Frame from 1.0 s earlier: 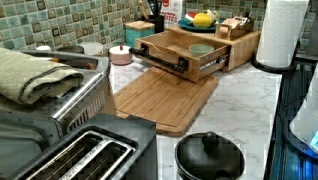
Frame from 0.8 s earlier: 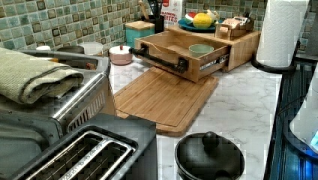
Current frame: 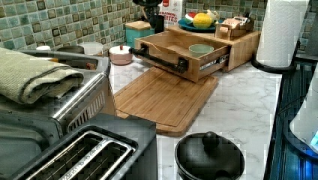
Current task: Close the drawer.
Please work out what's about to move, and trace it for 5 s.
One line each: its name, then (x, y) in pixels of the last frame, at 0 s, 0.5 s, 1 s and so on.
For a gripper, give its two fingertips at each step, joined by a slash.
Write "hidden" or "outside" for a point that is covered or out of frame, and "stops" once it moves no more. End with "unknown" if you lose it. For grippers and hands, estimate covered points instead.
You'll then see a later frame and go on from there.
wooden drawer with black handle: (181, 54) (181, 54) (181, 54) (181, 54) (181, 54) (181, 54) (184, 53) (190, 51) (198, 48) (205, 46) (208, 45)
light green bowl: (201, 51) (201, 51) (201, 51) (201, 51) (201, 51) (201, 51) (203, 50) (209, 49) hidden hidden hidden
black robot gripper: (152, 27)/(154, 27) (143, 50)/(146, 49) (138, 63)/(141, 63) (140, 72)/(143, 71) (143, 77)/(146, 76) (142, 71)/(145, 70) (147, 63)/(150, 62) (155, 59)/(158, 59) (166, 55)/(169, 55) (176, 52)/(179, 51) (180, 51)/(183, 50)

